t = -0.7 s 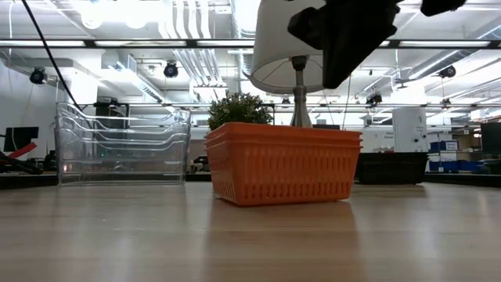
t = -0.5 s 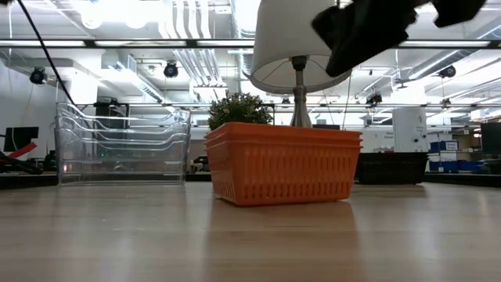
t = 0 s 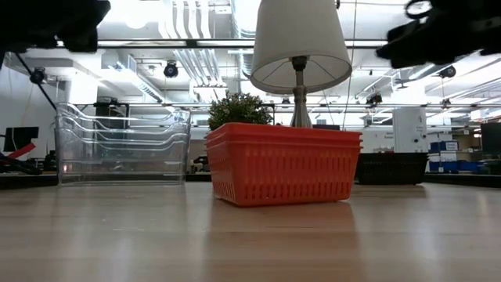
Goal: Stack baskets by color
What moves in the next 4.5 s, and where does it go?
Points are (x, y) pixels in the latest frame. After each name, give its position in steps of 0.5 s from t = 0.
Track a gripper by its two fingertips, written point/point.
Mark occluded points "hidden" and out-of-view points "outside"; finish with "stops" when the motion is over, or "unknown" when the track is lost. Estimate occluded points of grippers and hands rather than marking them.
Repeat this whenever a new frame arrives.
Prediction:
robot's left gripper: (109, 1)/outside (110, 19)/(99, 14) (127, 45)/(122, 44) (131, 60)/(128, 63) (132, 89)/(128, 95) (131, 121)/(125, 130) (128, 146)/(121, 158) stops
robot's right gripper: (375, 52)/(375, 52) (415, 50)/(415, 50) (406, 72)/(406, 72) stops

